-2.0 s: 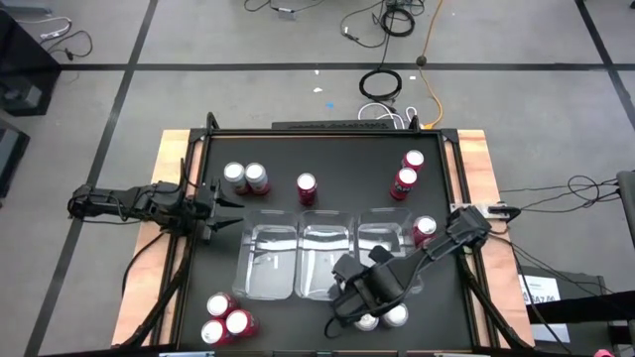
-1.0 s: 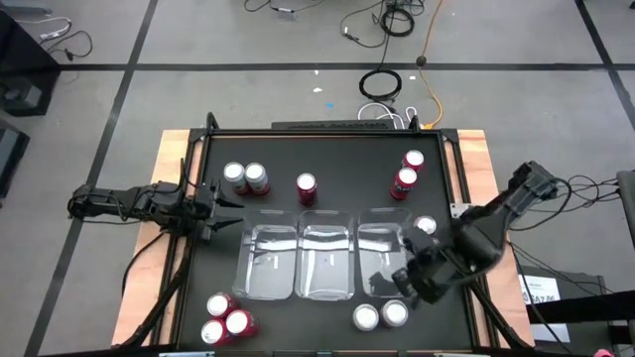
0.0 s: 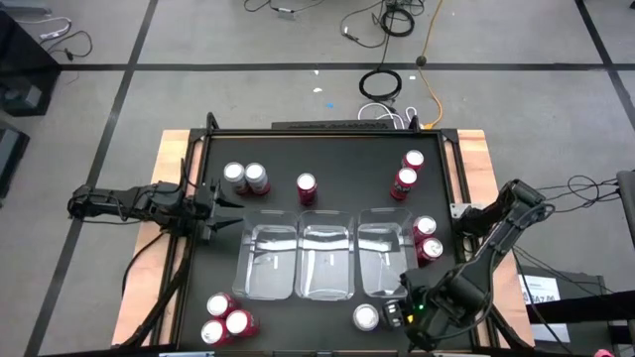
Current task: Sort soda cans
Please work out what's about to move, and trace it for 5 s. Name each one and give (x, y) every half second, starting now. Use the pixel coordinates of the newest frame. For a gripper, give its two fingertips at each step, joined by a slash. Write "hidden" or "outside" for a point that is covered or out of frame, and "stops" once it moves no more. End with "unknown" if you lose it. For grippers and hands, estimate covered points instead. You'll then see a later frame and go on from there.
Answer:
robot's right gripper: (399, 318)/(410, 316) (396, 320)/(414, 314) (392, 325)/(409, 317) (393, 329)/(409, 320) (395, 328)/(413, 319) (396, 331)/(418, 321) (391, 332)/(412, 323) (388, 324)/(410, 315) stops

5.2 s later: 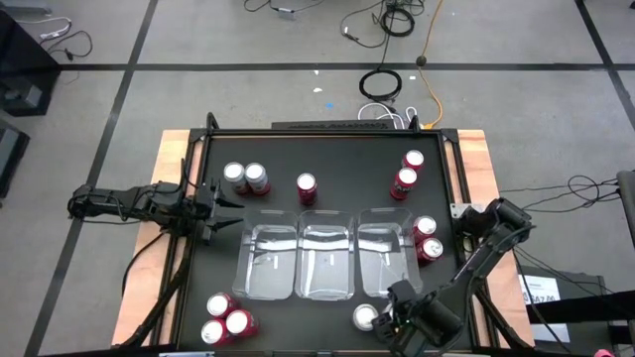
silver soda can: (394, 312) (401, 305) (372, 277) (332, 247) (309, 231) hidden hidden hidden hidden hidden hidden
robot's right gripper: (388, 324)/(407, 316) (402, 314)/(422, 305) (374, 283)/(393, 273) (328, 251)/(344, 239) (306, 237)/(322, 226) (313, 230)/(330, 221) (314, 229)/(333, 219) (306, 233)/(324, 223) (303, 233)/(321, 223) (303, 237)/(321, 226) (302, 238)/(322, 227)

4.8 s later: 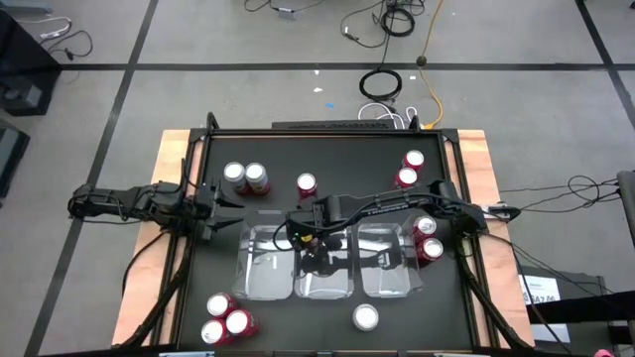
silver soda can: (365, 316) (365, 316) (365, 316) (365, 316) (365, 316) (365, 316) (366, 317) (366, 317) (354, 289) (342, 261) (332, 236)
robot's right gripper: (303, 237)/(321, 226) (303, 236)/(324, 225) (334, 279)/(358, 268) (364, 321)/(389, 313) (356, 331)/(381, 323) (354, 324)/(379, 315) (356, 320)/(377, 314) (355, 331)/(376, 325) (346, 305)/(366, 298) (328, 242)/(348, 235) (323, 234)/(341, 228)

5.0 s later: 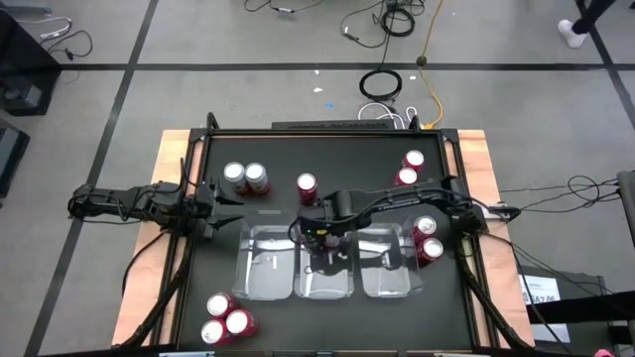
robot's left gripper: (245, 205)/(244, 217) (245, 205)/(244, 217) (245, 205)/(244, 217) (245, 205)/(244, 217) (244, 198)/(244, 211) (243, 187)/(244, 205) (232, 176)/(235, 193) (226, 198)/(235, 209) (224, 249)/(237, 265) (209, 265)/(223, 283) (206, 283)/(218, 304)
robot's right gripper: (323, 234)/(341, 228) (322, 233)/(344, 227) (320, 235)/(343, 228) (318, 234)/(344, 226) (322, 257)/(349, 246) (343, 282)/(372, 274) (341, 275)/(368, 262) (360, 302)/(384, 285) (377, 326)/(400, 305) stops

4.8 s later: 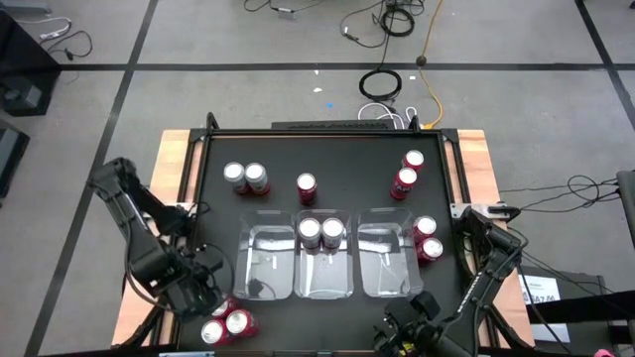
red soda can: (223, 305) (223, 305) (223, 305) (223, 305) (223, 305) (223, 305) (223, 305) (223, 305) (223, 303) (217, 296) (205, 275)
robot's left gripper: (204, 275)/(218, 295) (212, 292)/(221, 315) (216, 294)/(224, 318) (215, 295)/(223, 319) (216, 289)/(224, 314) (217, 288)/(225, 312) (216, 289)/(227, 311) (215, 288)/(227, 309) (216, 287)/(227, 306) (209, 279)/(220, 299) (197, 259)/(208, 279)

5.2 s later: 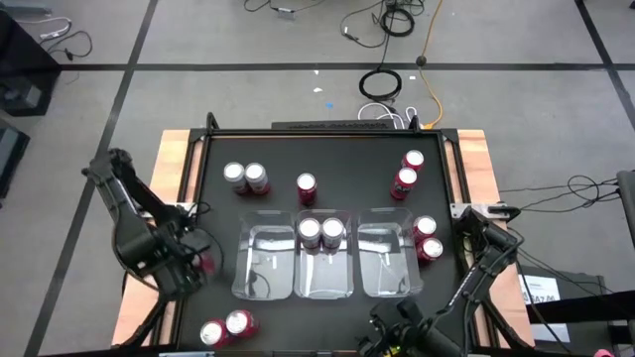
red soda can: (199, 265) (208, 243) (223, 227) (256, 237) (269, 245) (278, 254) (287, 258) (294, 260) (297, 262) (303, 261) (318, 258)
robot's left gripper: (191, 250)/(201, 270) (200, 230)/(207, 251) (217, 212)/(219, 236) (256, 218)/(251, 244) (273, 228)/(267, 252) (280, 234)/(274, 258) (290, 240)/(283, 265) (299, 245)/(290, 271) (302, 247)/(293, 273) (303, 245)/(294, 271) (307, 242)/(296, 274)
robot's right gripper: (356, 337)/(377, 317) (339, 329)/(361, 310) (316, 297)/(338, 276) (318, 287)/(339, 266) (331, 281)/(348, 253) (303, 284)/(319, 256) (293, 285)/(307, 256) (288, 274)/(304, 246) stops

